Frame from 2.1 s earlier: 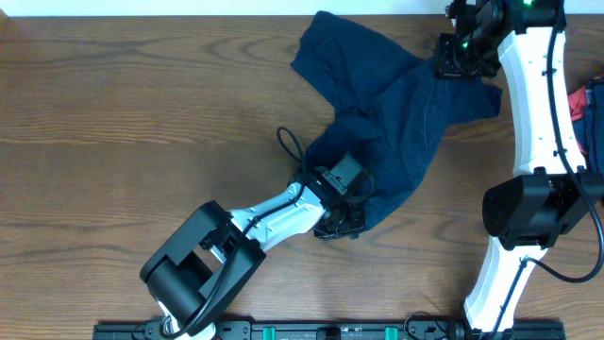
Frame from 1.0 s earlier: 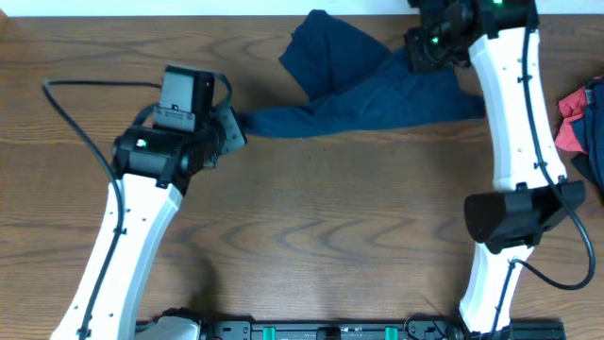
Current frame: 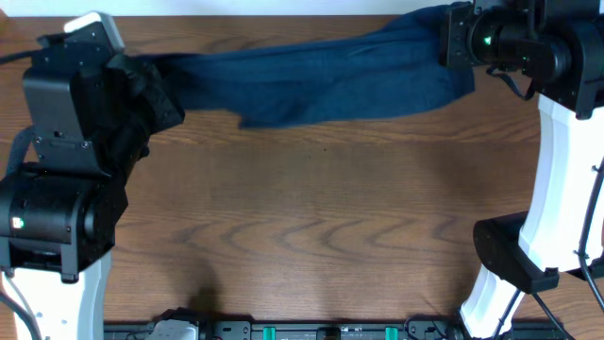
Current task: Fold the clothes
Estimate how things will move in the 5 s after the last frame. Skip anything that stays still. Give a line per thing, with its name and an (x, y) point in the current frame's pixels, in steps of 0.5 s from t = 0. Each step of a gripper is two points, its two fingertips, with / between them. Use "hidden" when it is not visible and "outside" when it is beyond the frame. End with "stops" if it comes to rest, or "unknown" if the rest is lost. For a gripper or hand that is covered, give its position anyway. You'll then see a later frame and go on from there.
navy blue shorts: (326, 80) (341, 105) (343, 103) (308, 54) (297, 57) (325, 106) (340, 114) (355, 122) (368, 131) (374, 145) (379, 150)
robot's left gripper: (146, 74)/(148, 74) (177, 87)/(178, 87) (210, 72)/(211, 72) (158, 17)/(160, 16) (115, 41)/(117, 41) (70, 73)/(72, 72) (180, 24)/(181, 24) (227, 42)/(228, 41) (270, 94)/(271, 94) (298, 127)/(300, 127) (298, 145)/(299, 145)
robot's right gripper: (447, 30)/(447, 30) (431, 76)/(431, 76) (446, 57)/(446, 57) outside outside (490, 7)/(490, 7) (430, 23)/(430, 23) (423, 39)/(423, 39) (449, 67)/(449, 67) (469, 82)/(469, 82) (465, 82)/(465, 82)

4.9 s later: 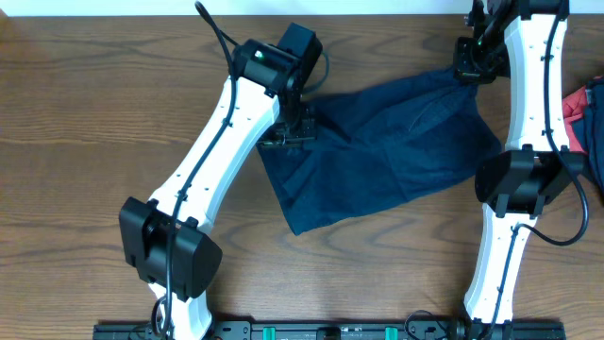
navy blue shorts: (377, 149) (382, 151) (394, 160) (406, 175) (411, 181) (413, 186) (410, 191) (408, 196) (412, 191) (391, 166) (319, 138)
robot's left gripper: (296, 144)/(297, 144) (305, 148)/(307, 148) (304, 146)/(305, 146) (326, 177)/(327, 177) (343, 213)/(344, 213) (369, 242)/(370, 242) (343, 262)/(394, 272) (343, 207)/(388, 217) (352, 215)/(353, 215) (323, 158)/(325, 158) (248, 130)/(279, 115)
robot's right gripper: (465, 82)/(465, 82) (467, 84)/(467, 84) (469, 101)/(469, 101) (483, 165)/(483, 165) (498, 169)/(498, 169) (497, 166)/(497, 166) (494, 164)/(499, 167) (476, 149)/(518, 168) (500, 79)/(550, 95) (497, 87)/(546, 104) (478, 90)/(527, 102)

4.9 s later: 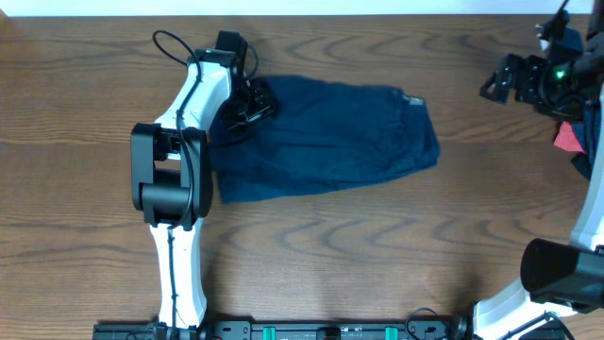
navy blue shorts: (319, 138) (317, 138) (316, 139) (315, 139) (314, 135) (315, 133) (315, 132) (316, 132) (321, 129) (336, 130) (341, 132)
robot's left gripper: (250, 130)/(276, 117) (226, 116)/(268, 100) (200, 144)/(244, 129) (190, 146)/(233, 130) (191, 154)/(234, 139) (237, 207)/(269, 202) (237, 202)/(258, 195) (239, 193)/(258, 186) (252, 186)/(252, 186) stops
robot's right gripper: (483, 91)/(533, 105) (438, 96)/(485, 99) (390, 127)/(416, 127) (395, 166)/(407, 167) (400, 151)/(400, 151) (403, 132)/(403, 132) (403, 134)/(403, 134) (403, 136)/(403, 136) (406, 127)/(406, 127) (439, 105)/(439, 105) (446, 118)/(446, 118)

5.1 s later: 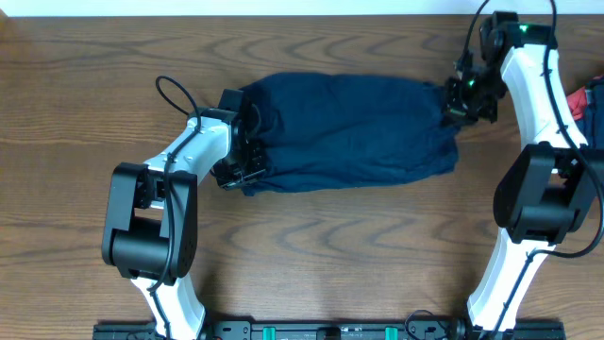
navy blue shorts: (342, 132) (343, 135) (343, 136) (343, 136) (344, 138) (345, 143) (344, 145) (343, 145) (346, 144) stops
robot's left gripper: (255, 184)/(256, 183) (253, 184)/(263, 180) (242, 180)/(266, 173) (228, 166)/(254, 157) (238, 156)/(242, 155) (245, 184)/(246, 184) (227, 187)/(262, 174) (208, 163)/(239, 145) (238, 150)/(263, 133) (268, 143)/(271, 140) (255, 143)/(255, 142)
robot's right gripper: (444, 127)/(444, 127) (433, 150)/(449, 155) (423, 118)/(464, 126) (421, 99)/(463, 105) (407, 100)/(450, 101) (410, 100)/(454, 101) (404, 109)/(446, 111) (393, 125)/(431, 129) (400, 114)/(439, 116) (402, 103)/(441, 105) (419, 112)/(419, 112)

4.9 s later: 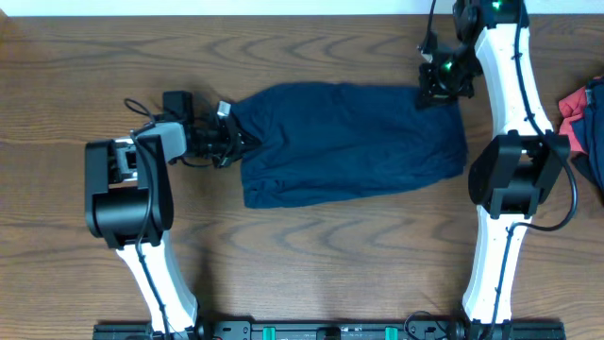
navy blue shorts: (351, 143) (340, 142) (340, 137) (361, 137) (373, 138) (387, 142) (389, 144) (390, 145) (401, 148) stops
robot's left gripper: (260, 143)/(260, 142) (250, 137)/(250, 136) (252, 115)/(253, 114) (313, 104)/(314, 104) (359, 99)/(360, 98) (393, 119)/(394, 118) (396, 121)/(397, 120) (396, 122)/(397, 121) (417, 138)/(418, 137) (412, 147)/(444, 141) (391, 121)/(421, 113)
robot's right gripper: (420, 109)/(420, 109) (413, 133)/(413, 133) (405, 139)/(405, 139) (405, 138)/(405, 138) (404, 138)/(404, 138) (404, 139)/(404, 139) (407, 143)/(407, 143) (419, 98)/(419, 98) (438, 72)/(438, 72) (440, 68)/(440, 68) (444, 67)/(444, 67)

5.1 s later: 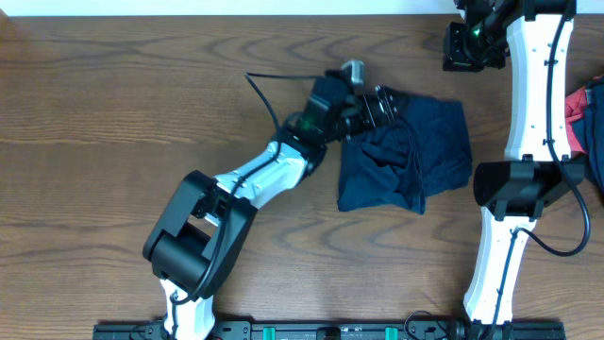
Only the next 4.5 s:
robot's left gripper: (384, 108)/(413, 98) (352, 133)/(382, 118) (399, 167)/(430, 161) (394, 140)/(424, 136) (305, 99)/(335, 83) (247, 110)/(275, 90) (245, 114)/(273, 95) (247, 115)/(274, 96) stops
robot's right gripper: (446, 67)/(446, 67) (453, 67)/(453, 67) (456, 67)/(456, 67) (455, 67)/(455, 67) (417, 69)/(431, 70) (347, 122)/(377, 119) (362, 137)/(396, 134) (370, 112)/(403, 109) (392, 119)/(416, 120) (395, 120)/(395, 120)

